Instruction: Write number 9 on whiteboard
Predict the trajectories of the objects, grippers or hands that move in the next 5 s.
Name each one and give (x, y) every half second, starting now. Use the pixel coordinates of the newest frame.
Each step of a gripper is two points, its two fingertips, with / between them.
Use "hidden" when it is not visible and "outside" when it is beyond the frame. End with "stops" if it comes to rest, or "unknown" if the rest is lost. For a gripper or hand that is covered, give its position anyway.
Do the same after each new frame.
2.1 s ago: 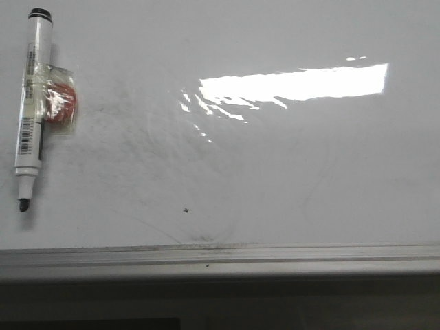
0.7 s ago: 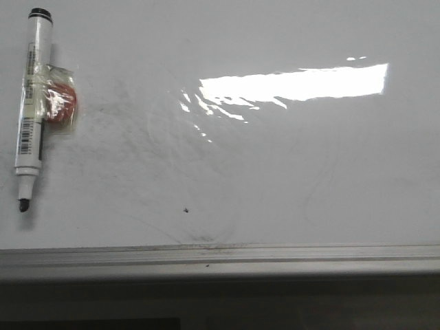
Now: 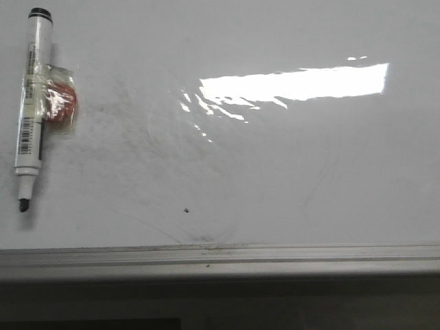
white marker with taped red magnet: (38, 107) (38, 107) (38, 107) (38, 107) (38, 107) (38, 107) (71, 109) (104, 111) (118, 109) (134, 109) (205, 44)
left gripper: outside outside outside outside outside (65, 143)/(48, 138) (79, 156)/(63, 140) (93, 169)/(78, 142) (99, 172)/(85, 140) (92, 161)/(77, 125) outside
right gripper: outside outside outside outside outside outside outside (142, 40)/(216, 51) (115, 67)/(175, 71) (131, 84)/(169, 85) outside

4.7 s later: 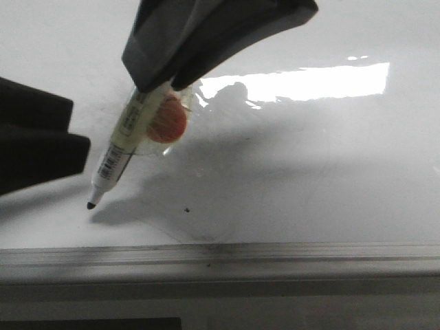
white marker with taped red magnet: (145, 111) (245, 0) (246, 0) (248, 32) (208, 92) (145, 106) (139, 96) (96, 103) (54, 113) stops
left gripper: (87, 155)/(71, 116) outside outside outside outside (117, 156)/(99, 123) (118, 156)/(104, 132) (86, 146)/(73, 133) (54, 138)/(42, 136) (37, 103)/(27, 119) (7, 45)/(0, 89)
right gripper: (141, 86)/(177, 87) outside outside outside (215, 55)/(249, 63) (145, 68)/(186, 76) (127, 54)/(184, 68) outside outside outside outside

